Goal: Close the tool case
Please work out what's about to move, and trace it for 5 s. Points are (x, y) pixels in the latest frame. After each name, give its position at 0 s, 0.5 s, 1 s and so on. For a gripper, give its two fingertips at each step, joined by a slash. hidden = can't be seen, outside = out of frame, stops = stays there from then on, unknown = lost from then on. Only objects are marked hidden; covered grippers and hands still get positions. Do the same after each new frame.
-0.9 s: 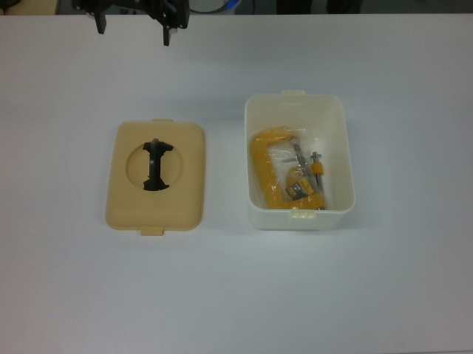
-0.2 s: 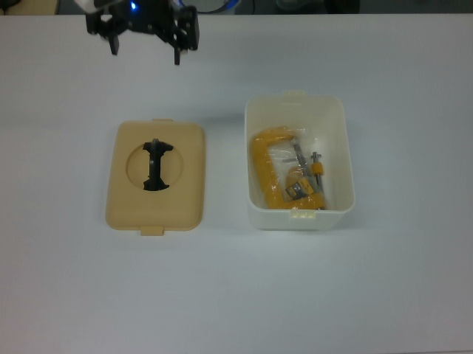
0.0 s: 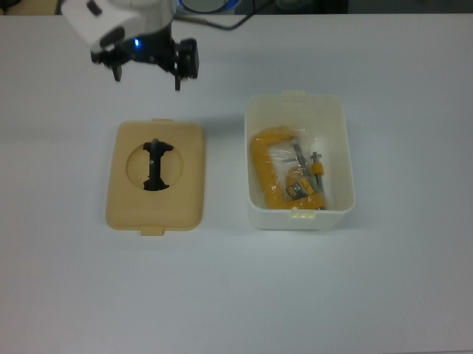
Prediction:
tan case lid with black handle: (157, 176) (157, 176) (157, 176) (157, 176) (157, 176) (149, 176) (146, 178) (135, 147) (160, 127) (220, 128) (274, 128)
gripper: (122, 80)/(176, 89) (123, 128)/(173, 136) (133, 147)/(179, 153) (136, 149)/(181, 155) (133, 149)/(170, 154) (139, 154)/(151, 155) (151, 157)/(156, 158) (129, 123)/(134, 124) (152, 95)/(158, 96) (218, 94)/(225, 95) (277, 98)/(283, 98)

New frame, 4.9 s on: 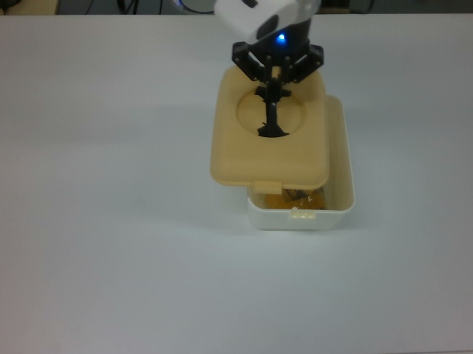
tan case lid with black handle: (271, 127) (293, 135) (290, 142) (285, 145) stops
gripper: (271, 96)/(277, 96) (294, 105)/(300, 106) (292, 113)/(298, 114) (278, 113)/(312, 118) (275, 108)/(326, 114) (257, 95)/(309, 102) (189, 68)/(244, 77) (124, 64)/(179, 76) (108, 62)/(163, 75) (104, 61)/(159, 75) unknown

